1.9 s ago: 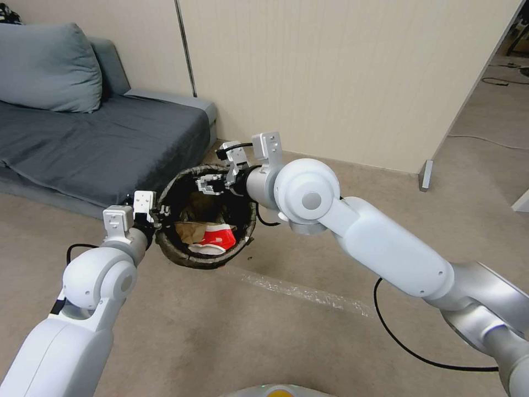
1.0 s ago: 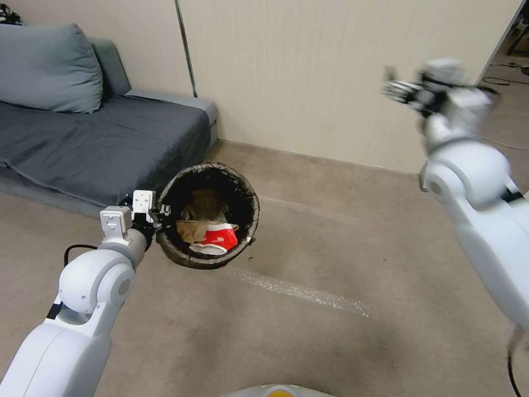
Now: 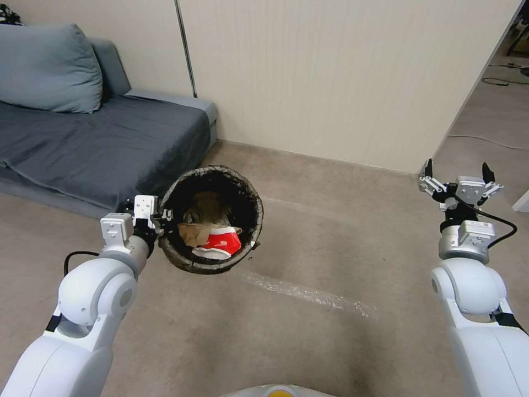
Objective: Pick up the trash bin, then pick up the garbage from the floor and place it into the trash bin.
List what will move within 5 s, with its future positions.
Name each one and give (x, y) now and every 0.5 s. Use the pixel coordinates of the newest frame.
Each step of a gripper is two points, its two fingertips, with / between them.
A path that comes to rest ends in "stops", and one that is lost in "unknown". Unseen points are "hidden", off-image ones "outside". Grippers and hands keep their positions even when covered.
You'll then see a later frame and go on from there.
clear plastic bottle with green label: hidden (0, 288) (36, 256) (76, 233) (111, 214) hidden hidden hidden (246, 176) (261, 176) (276, 176)
robot's right gripper: (486, 164)/(432, 160) (488, 170)/(435, 165) (479, 175)/(427, 170) (476, 176)/(425, 171) (475, 177)/(424, 172) (475, 175)/(424, 171) (472, 170)/(421, 166) (474, 170)/(423, 167) (471, 171)/(420, 168) stops

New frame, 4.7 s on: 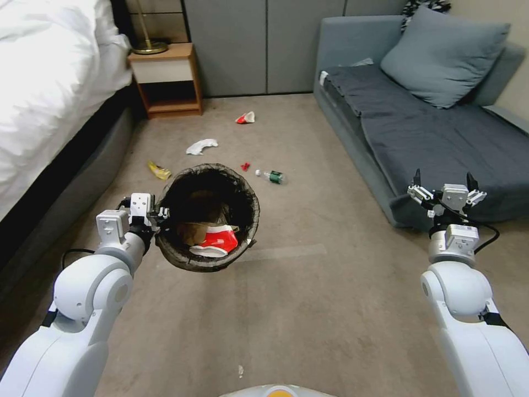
clear plastic bottle with green label: (271, 176) (279, 177) (287, 177) (295, 178) (297, 181) (299, 191) (300, 202) (303, 216) (304, 226) stops
robot's right gripper: (470, 173)/(420, 170) (469, 176)/(420, 173) (462, 179)/(413, 176) (460, 180)/(412, 178) (458, 184)/(410, 181) stops

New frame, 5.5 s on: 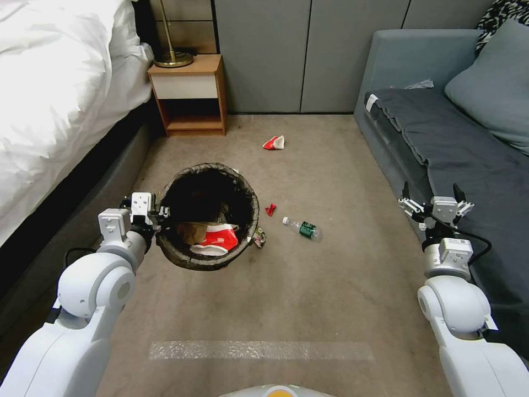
clear plastic bottle with green label: (303, 229) (304, 233) (305, 237) (306, 243) (308, 257) (309, 272) (311, 284) stops

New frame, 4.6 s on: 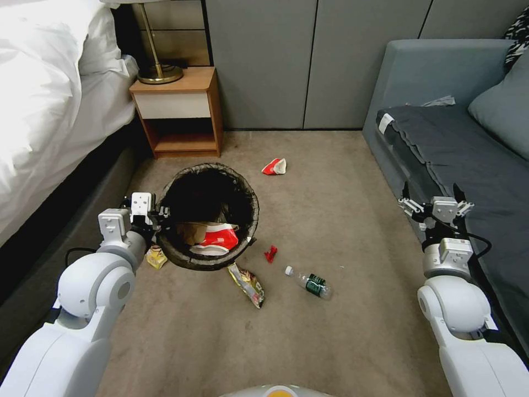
robot's right gripper: (455, 185)/(408, 183) (457, 184)/(409, 182) (458, 182)/(409, 179) (411, 187)/(373, 190) (364, 195)/(335, 202) (339, 217)/(313, 227) (321, 221)/(297, 235) (296, 240)/(274, 257) (297, 256)/(276, 274) (314, 264)/(293, 280) (314, 273)/(294, 288)

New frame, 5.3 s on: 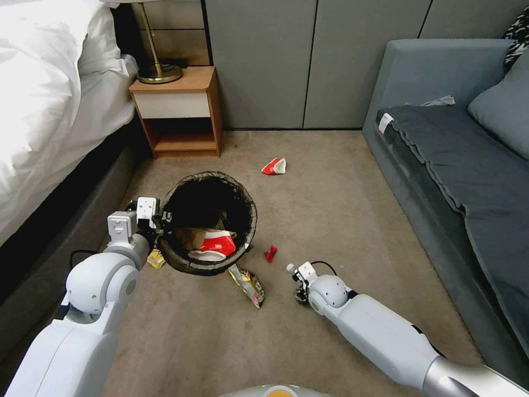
clear plastic bottle with green label: (310, 284) (326, 262) (332, 224) (301, 124) (168, 122) (189, 182) (192, 185) (194, 210) hidden hidden hidden
robot's right gripper: (311, 280)/(297, 290) (315, 277)/(311, 280) (341, 220)/(335, 221) (317, 143)/(311, 145) (172, 121)/(163, 123) (190, 183)/(183, 186) (204, 186)/(196, 189) (201, 181)/(172, 191) (207, 180)/(168, 192) (258, 103)/(219, 106) (399, 88)/(356, 90)

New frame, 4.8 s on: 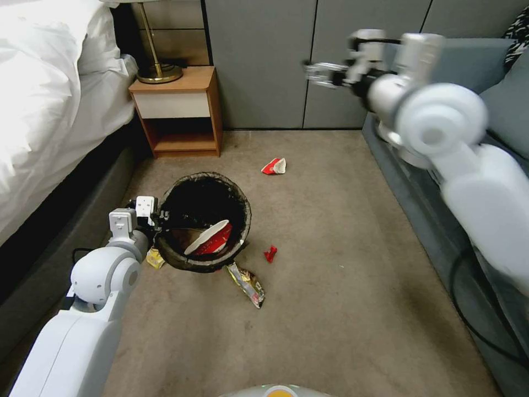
round trash bin with black liner: (203, 222) (203, 223) (205, 228) (203, 229) (204, 232) (206, 235) (209, 237) (211, 240) (211, 240) (211, 239) (214, 243)
crushed red and white paper cup: (209, 239) (209, 240) (212, 246) (209, 246) (209, 248) (210, 251) (214, 253) (215, 256) (216, 256) (215, 255) (218, 259)
robot's left gripper: (165, 204)/(166, 204) (166, 205)/(166, 205) (168, 210)/(169, 210) (165, 210)/(166, 210) (167, 213)/(167, 213) (168, 216)/(169, 216) (172, 217)/(173, 217) (175, 221)/(175, 221) (175, 222)/(175, 222) (174, 221)/(174, 221) (178, 224)/(178, 224)
robot's right gripper: (352, 59)/(311, 60) (430, 139)/(385, 141) (412, 189)/(370, 190) (346, 211)/(316, 213) (303, 217)/(277, 216) (295, 238)/(269, 239) (282, 246)/(257, 250) (291, 246)/(267, 251) (300, 245)/(277, 250) (295, 242)/(271, 248) (296, 241)/(273, 248)

